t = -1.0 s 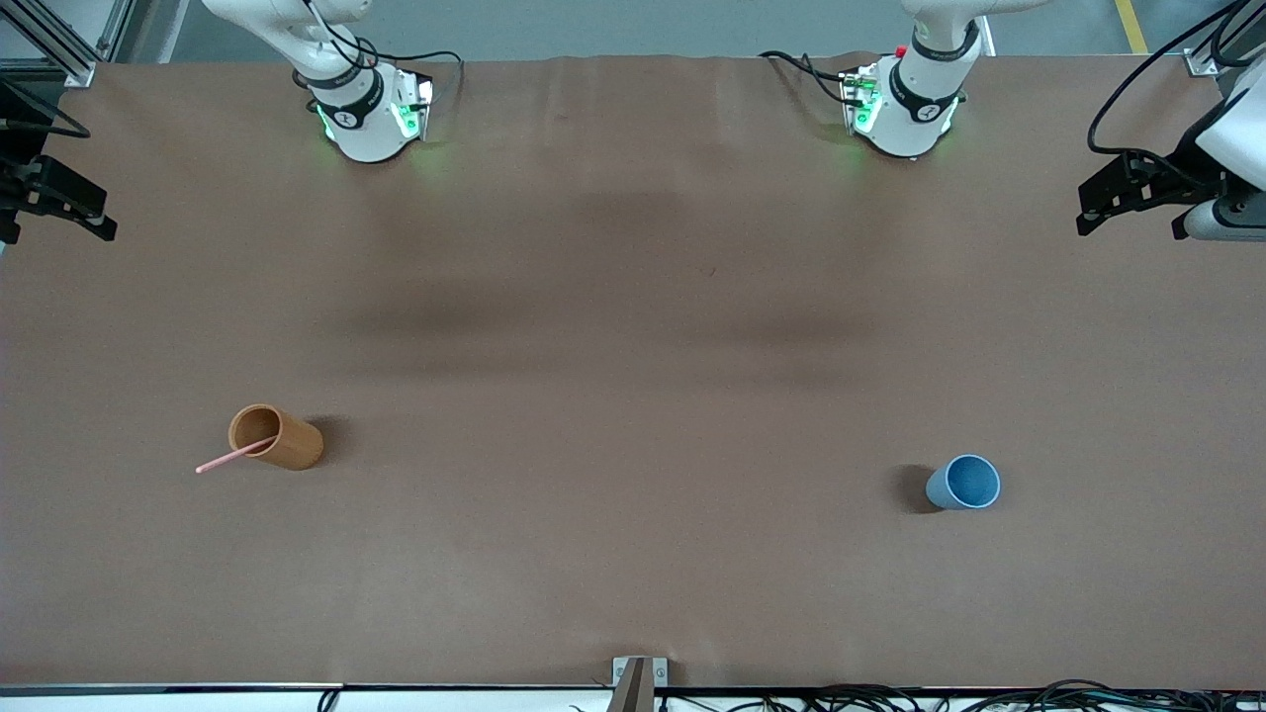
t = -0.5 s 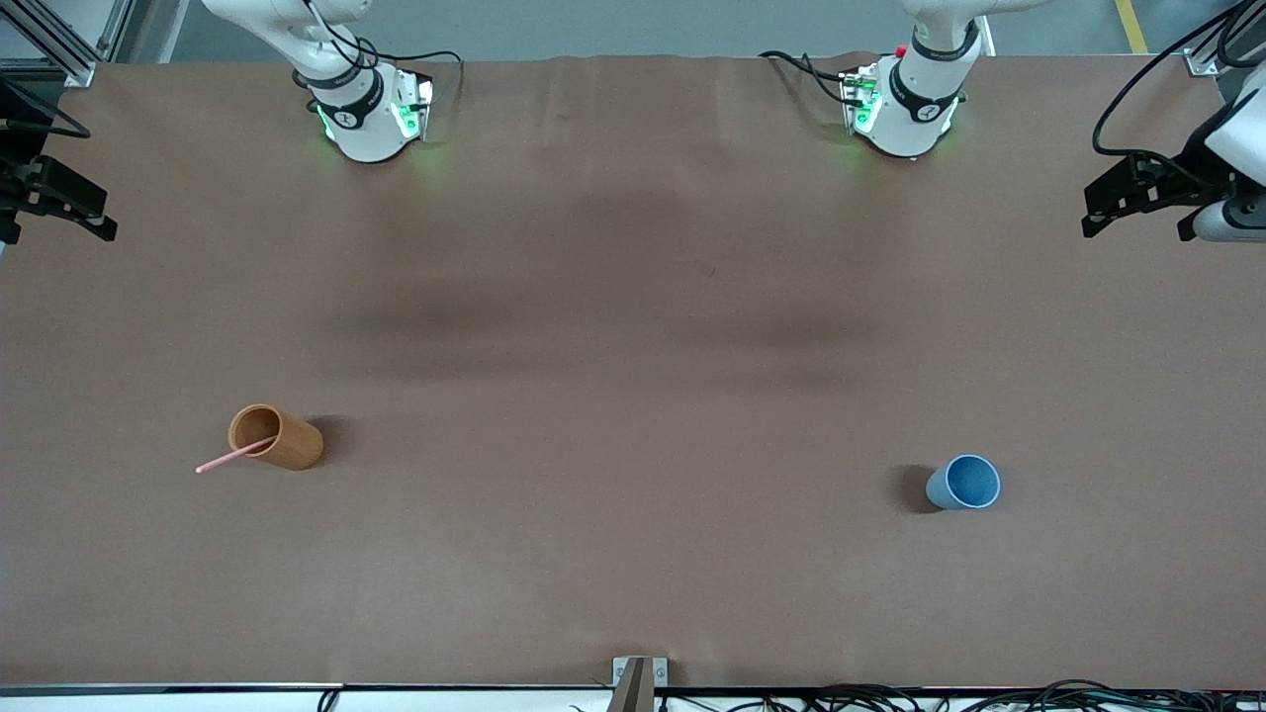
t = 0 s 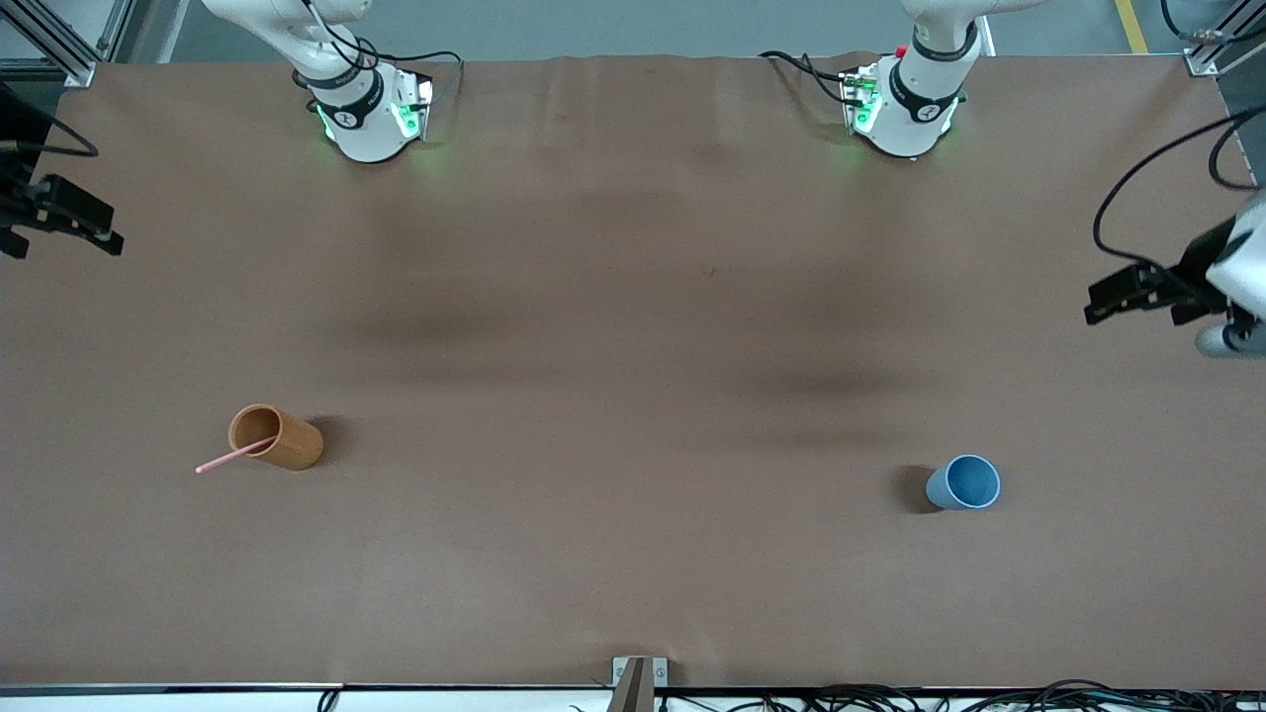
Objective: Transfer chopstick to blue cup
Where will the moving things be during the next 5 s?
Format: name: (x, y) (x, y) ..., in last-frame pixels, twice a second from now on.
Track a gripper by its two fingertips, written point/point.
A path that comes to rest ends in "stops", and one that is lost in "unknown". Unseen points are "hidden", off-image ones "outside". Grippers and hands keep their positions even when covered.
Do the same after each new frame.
pink chopstick: (247, 451) (247, 451) (247, 451) (247, 451) (247, 451) (247, 449) (214, 396) (174, 332) (138, 277) (132, 280) (126, 295)
blue cup: (963, 483) (963, 483) (963, 483) (963, 483) (963, 483) (963, 483) (893, 458) (809, 429) (724, 397) (629, 350) (619, 354)
robot's left gripper: (1091, 320)/(1170, 320) (1037, 401)/(1103, 401) (992, 443)/(1051, 443) (977, 453)/(1031, 453) (972, 464)/(1022, 464) (971, 475)/(1012, 475) (980, 483)/(989, 483) (925, 461)/(928, 461) (741, 391)/(744, 391) (651, 344)/(654, 343) (634, 354)/(645, 351)
robot's right gripper: (31, 253)/(118, 250) (90, 376)/(167, 373) (144, 440)/(211, 437) (167, 459)/(227, 457) (192, 466)/(224, 465) (206, 466)/(212, 466) (174, 459)/(181, 459) (95, 369)/(103, 369) (64, 268)/(73, 268) (54, 275)/(62, 275) (42, 285)/(51, 285)

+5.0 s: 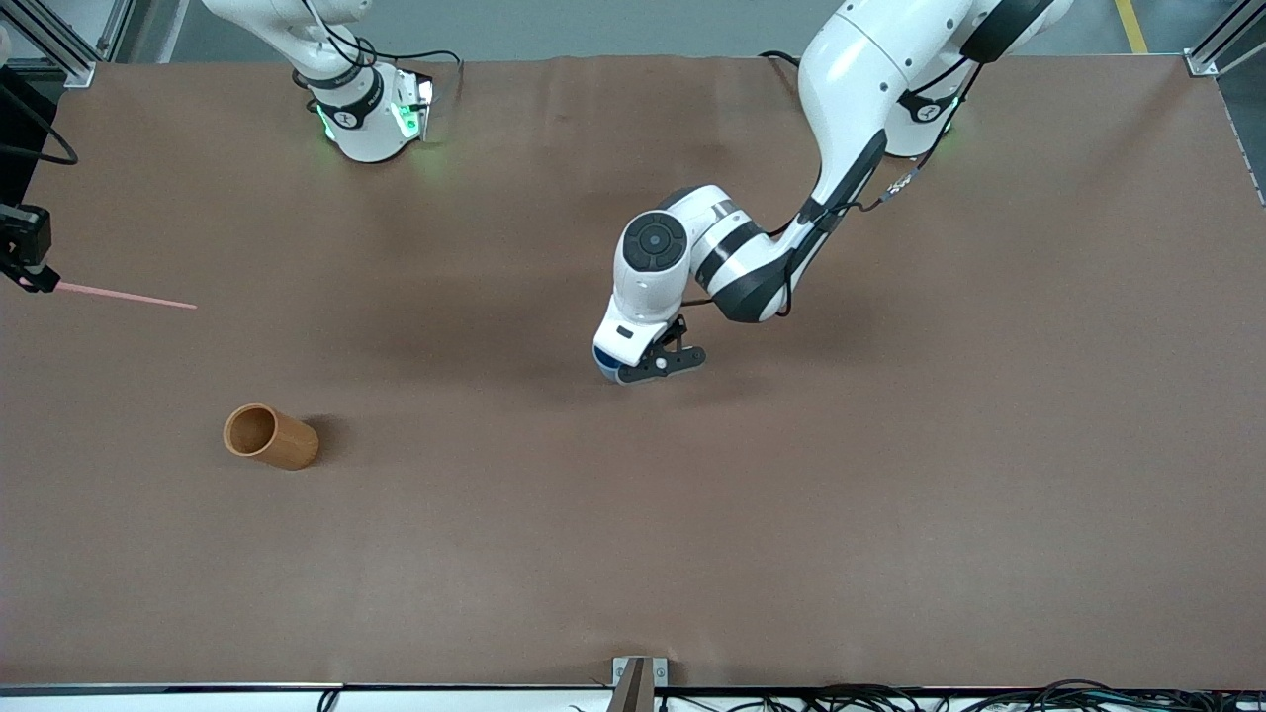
pink chopstick: (123, 295) (155, 298) (306, 308) (481, 315) (550, 328) (581, 343) (604, 357) (605, 366) stops
robot's left gripper: (635, 353)/(644, 351) (638, 383)/(689, 369) (823, 380)/(895, 358) (990, 332)/(1075, 316) (1077, 273)/(1169, 269) (1099, 230)/(1194, 230) (1079, 217)/(1169, 219) (1069, 218)/(1158, 220) stops
robot's right gripper: (42, 285)/(51, 285) (59, 287)/(68, 287) (239, 301)/(246, 301) (457, 303)/(464, 303) (548, 318)/(554, 318) (576, 322)/(583, 322) (579, 345)/(585, 344) (579, 354)/(604, 352) (526, 360)/(594, 363) (336, 355)/(410, 368) (130, 295)/(207, 314)

